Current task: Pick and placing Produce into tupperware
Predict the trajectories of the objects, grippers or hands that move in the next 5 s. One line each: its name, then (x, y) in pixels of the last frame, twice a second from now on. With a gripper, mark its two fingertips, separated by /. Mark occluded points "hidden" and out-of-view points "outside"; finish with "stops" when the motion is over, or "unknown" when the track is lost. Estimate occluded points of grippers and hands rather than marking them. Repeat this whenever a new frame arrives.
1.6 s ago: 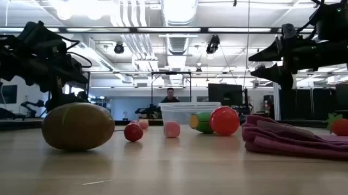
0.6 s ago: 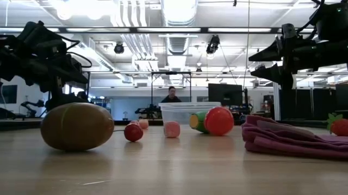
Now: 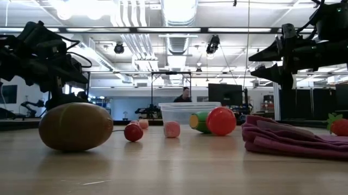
robot's right gripper: (248, 60)/(250, 73) (248, 58)/(250, 73) (264, 3)/(255, 23) outside/(260, 14) (269, 1)/(259, 21) (244, 33)/(249, 51) (270, 50)/(281, 58) (314, 71)/(333, 75) (327, 91)/outside (325, 94)/(345, 96) (339, 116)/outside

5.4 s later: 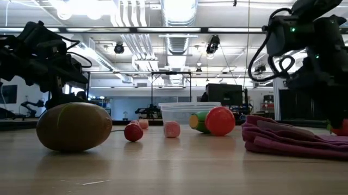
red toy strawberry: (340, 127) (342, 127) (340, 127) (276, 87) (219, 86) hidden hidden hidden hidden hidden hidden
robot's right gripper: (340, 131)/outside (338, 140)/outside (337, 139)/(347, 138) (276, 101)/(286, 105) (209, 84)/(216, 88) (195, 98)/(201, 100) (213, 86)/(218, 86) (251, 112)/(248, 110) (254, 122)/(246, 118) (255, 131)/(247, 126) (251, 129)/(245, 125)

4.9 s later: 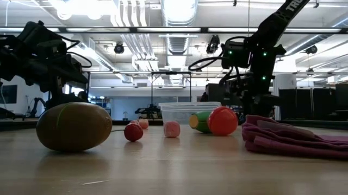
small dark red fruit: hidden hidden (231, 104) (195, 79) (188, 122) stops
robot's right gripper: (251, 130)/(245, 125) (249, 128)/(246, 125) (232, 97)/(233, 96) (189, 79)/(193, 80) (188, 94)/(194, 95) (162, 78)/(166, 80) (151, 87)/(155, 90) (201, 79)/(202, 83) (235, 84)/(234, 88) (238, 110)/(236, 112) (225, 115)/(223, 114)

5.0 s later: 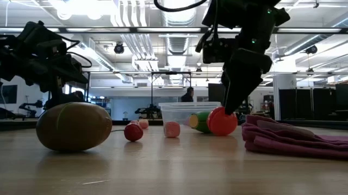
red toy tomato: (222, 121) (222, 121) (221, 121) (220, 85) (212, 75) (205, 93) (206, 114) hidden hidden hidden hidden
robot's right gripper: (225, 115)/(223, 114) (222, 131)/(219, 127) (219, 130)/(218, 126) (221, 101)/(219, 102) (201, 72)/(212, 75) (198, 99)/(207, 102) (200, 103)/(209, 104) (201, 93)/(200, 95) (204, 89)/(200, 92) (211, 117)/(203, 115) (214, 131)/(205, 127)

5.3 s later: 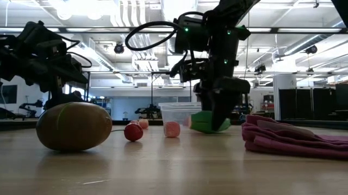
green toy corn cob: (209, 122) (208, 111) (184, 70) (184, 99) (183, 111) (182, 118) stops
robot's right gripper: (213, 130)/(205, 126) (208, 116)/(203, 114) (181, 73)/(185, 74) (180, 102)/(185, 101) (179, 85)/(179, 86) (166, 74)/(178, 82) (155, 86)/(177, 96) (160, 117)/(182, 123) (165, 118)/(184, 122) (166, 124)/(181, 127) (168, 124)/(176, 126)

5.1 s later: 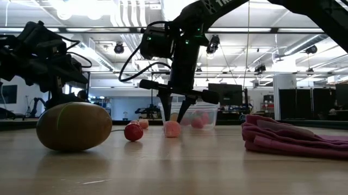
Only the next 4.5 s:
red toy cherry: hidden (173, 115) (188, 84) (196, 116) hidden hidden hidden hidden hidden hidden
pink toy fruit piece: (172, 129) (172, 129) (172, 129) (172, 129) (172, 129) (172, 129) (172, 129) (172, 129) (172, 129) (170, 119)
robot's right gripper: (168, 124)/(175, 126) (165, 114)/(172, 116) (187, 77)/(194, 78) (184, 84)/(198, 86) (193, 84)/(203, 85) (178, 94)/(176, 95) (171, 116)/(169, 114) (169, 130)/(168, 125) (168, 129)/(168, 125) (168, 127)/(169, 125)

